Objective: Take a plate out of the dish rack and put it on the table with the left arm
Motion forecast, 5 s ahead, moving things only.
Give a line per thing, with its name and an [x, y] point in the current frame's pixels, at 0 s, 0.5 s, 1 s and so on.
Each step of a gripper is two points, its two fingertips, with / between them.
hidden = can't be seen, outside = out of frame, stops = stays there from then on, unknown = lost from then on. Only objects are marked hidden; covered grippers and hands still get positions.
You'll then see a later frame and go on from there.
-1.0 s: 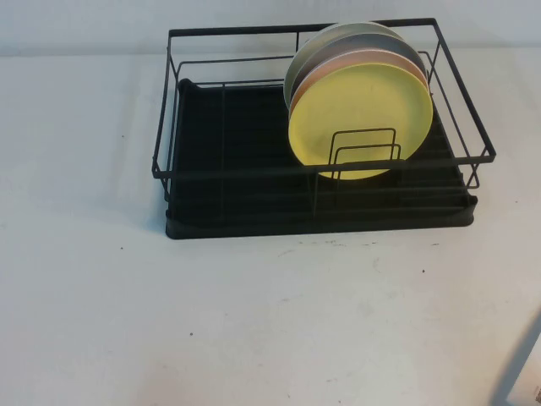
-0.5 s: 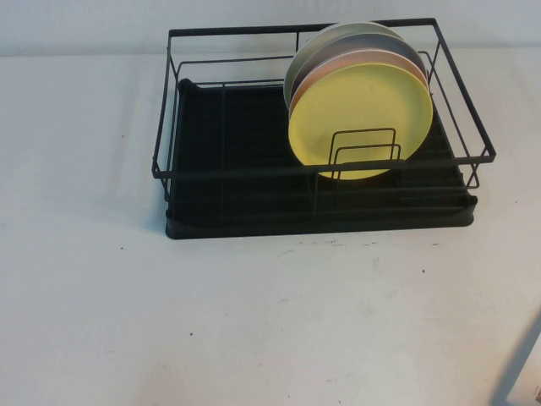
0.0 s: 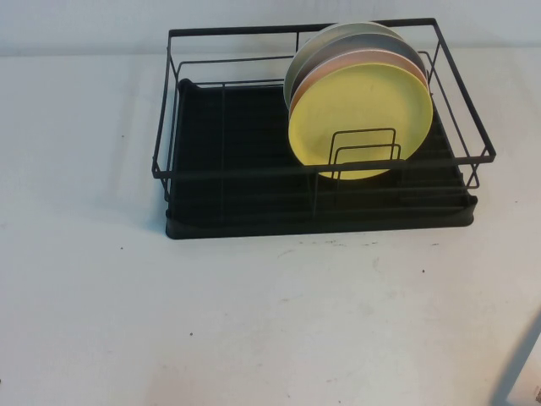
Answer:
yellow plate: [360, 121] [360, 121] [360, 121] [360, 121] [360, 121] [360, 121] [360, 121] [360, 119] [360, 116] [350, 88] [300, 63]
pink plate: [359, 107] [359, 107] [359, 107] [359, 107] [359, 107] [359, 107] [364, 106] [370, 105] stops
robot's left gripper: outside outside outside [43, 114]/[43, 114] [203, 61]/[203, 61] [303, 64]/[314, 85] [319, 69]/[333, 89] [325, 73]/[340, 92] [323, 76]/[327, 82] [311, 40]/[313, 43] [239, 5]/[241, 7]

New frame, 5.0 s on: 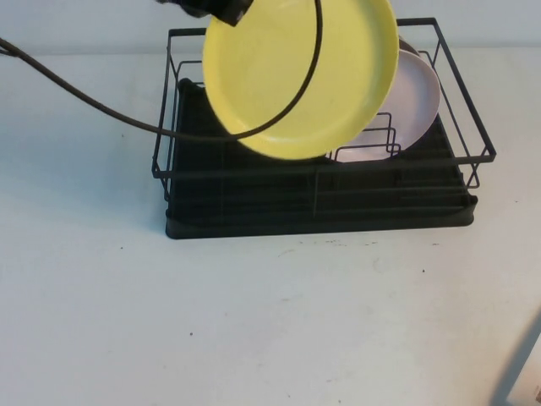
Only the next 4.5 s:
yellow plate: [300, 63] [302, 233] [297, 308] [290, 320] [291, 323] stops
robot's left gripper: [239, 5]/[241, 7] [241, 201]/[243, 201] [225, 269]/[227, 270] [210, 276]/[227, 283] [181, 189]/[185, 191] [163, 288]/[163, 289] [95, 322]/[95, 322] [28, 333]/[28, 333] outside outside

